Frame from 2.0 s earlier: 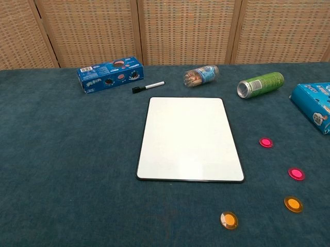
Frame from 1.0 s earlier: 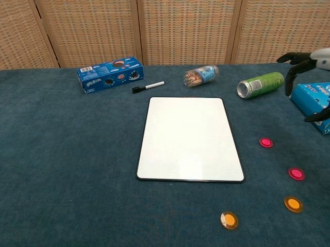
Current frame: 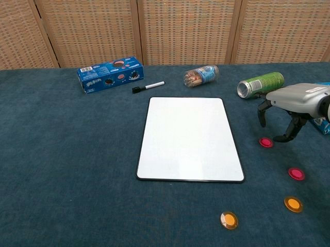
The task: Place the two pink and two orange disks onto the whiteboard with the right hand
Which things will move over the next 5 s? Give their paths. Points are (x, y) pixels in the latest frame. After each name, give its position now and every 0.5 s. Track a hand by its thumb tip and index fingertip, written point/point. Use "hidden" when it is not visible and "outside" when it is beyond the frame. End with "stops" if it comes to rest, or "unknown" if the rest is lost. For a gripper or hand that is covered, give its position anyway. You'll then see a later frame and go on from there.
pink disk: (266, 143) (266, 143) (266, 143) (266, 143) (266, 143) (241, 129) (184, 112) (170, 129) stops
right hand: (274, 139)/(263, 127) (269, 146)/(259, 133) (268, 149)/(260, 137) (269, 151)/(261, 138) (269, 150)/(263, 139) (243, 135)/(238, 124) (186, 119)/(182, 109) (194, 121)/(172, 79) (272, 141)/(259, 119) (306, 164)/(292, 146) (304, 178)/(290, 160)

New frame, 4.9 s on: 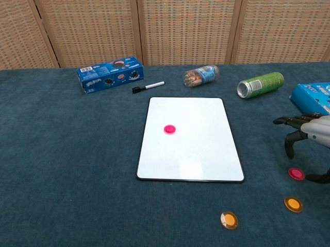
pink disk: (296, 174) (296, 174) (298, 175) (291, 169) (242, 136) (207, 125) (201, 132) stops
right hand: (305, 178)/(291, 158) (301, 181)/(287, 164) (299, 183)/(290, 169) (292, 178)/(284, 165) (242, 144)/(236, 133) (218, 123)/(202, 94) (253, 140)/(226, 99) (301, 186)/(274, 158) (303, 209)/(279, 185) (302, 215)/(280, 192) (301, 215)/(287, 199)

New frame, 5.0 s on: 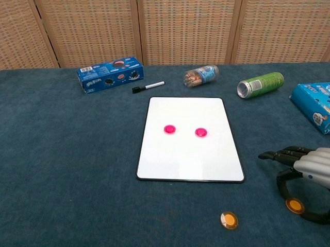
orange disk: (295, 206) (285, 197) (224, 153) (170, 143) (161, 142) stops
right hand: (301, 215)/(287, 199) (290, 206)/(277, 191) (228, 162)/(218, 149) (176, 152)/(166, 136) (184, 156)/(153, 116) (259, 203)/(233, 176) (268, 229)/(244, 206) (255, 232)/(234, 209) (247, 235)/(227, 212) (242, 234)/(222, 211) (238, 236)/(222, 215)

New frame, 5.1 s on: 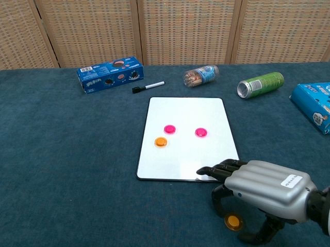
orange disk: (234, 222) (236, 222) (216, 176) (185, 135) (183, 136) (183, 141) (189, 142) (193, 143) (195, 144) (196, 145) (196, 146)
right hand: (238, 236)/(223, 216) (237, 234)/(227, 219) (217, 187)/(207, 173) (183, 144)/(178, 133) (181, 144)/(177, 134) (180, 150)/(176, 140) (186, 150)/(183, 141) (190, 151)/(187, 142) (193, 152)/(190, 142) (194, 153)/(190, 144) (190, 149)/(184, 139)

